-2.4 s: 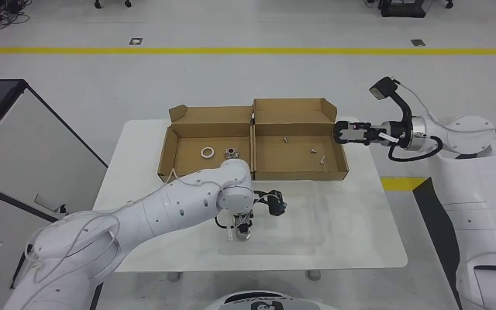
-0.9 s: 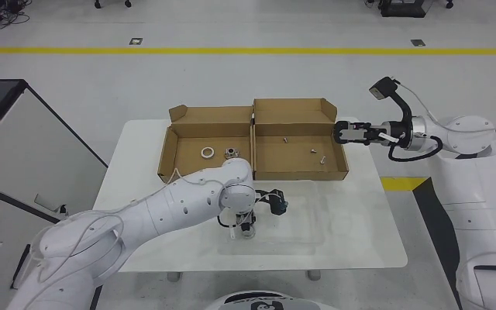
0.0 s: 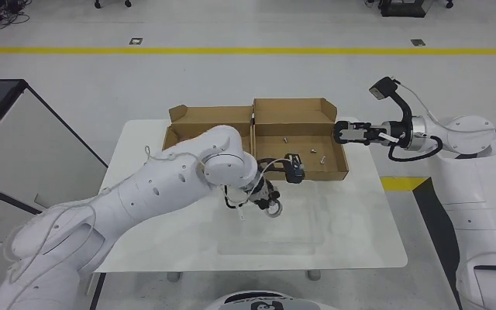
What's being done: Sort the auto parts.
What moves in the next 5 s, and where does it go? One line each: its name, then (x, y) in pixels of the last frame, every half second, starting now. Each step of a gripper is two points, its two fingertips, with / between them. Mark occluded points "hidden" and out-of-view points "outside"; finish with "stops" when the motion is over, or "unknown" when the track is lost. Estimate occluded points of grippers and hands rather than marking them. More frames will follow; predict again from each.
silver metal ring: (274, 208) (272, 181) (268, 174) (246, 128) (219, 114) (216, 116) (185, 116) (193, 119) (186, 118) (166, 119) (226, 117)
robot's left gripper: (272, 202)/(272, 203) (274, 175)/(274, 176) (271, 168)/(271, 168) (260, 119)/(260, 120) (202, 91)/(201, 92) (197, 90)/(196, 90) (223, 114)/(223, 115) (198, 103)/(197, 104) (221, 114)/(221, 114) (188, 107)/(187, 108) (239, 97)/(239, 98)

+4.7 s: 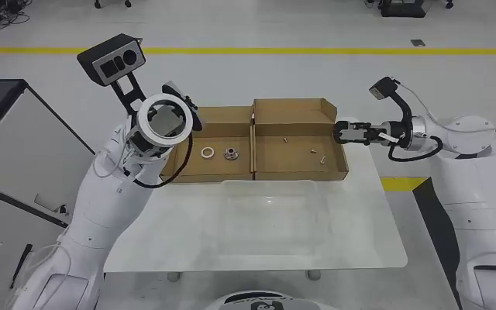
silver metal ring: (164, 120) (267, 115) (269, 123) (241, 123) (219, 125) (212, 130) (210, 133) (202, 142) (193, 152) (191, 156) (191, 156)
robot's left gripper: (188, 107)/(187, 108) (272, 107)/(272, 107) (271, 120)/(271, 120) (230, 115)/(231, 115) (219, 122)/(220, 122) (201, 132)/(201, 133) (204, 135)/(204, 136) (190, 149)/(190, 149) (187, 153)/(188, 153) (181, 154)/(197, 154) (179, 139)/(211, 139)

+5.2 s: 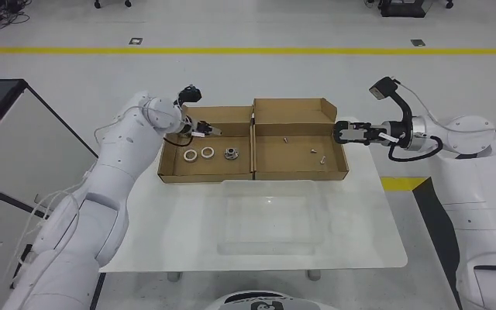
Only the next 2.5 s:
robot's left gripper: (188, 131)/(220, 134) (196, 131)/(223, 147) (196, 140)/(212, 175) (201, 143)/(216, 184) stops

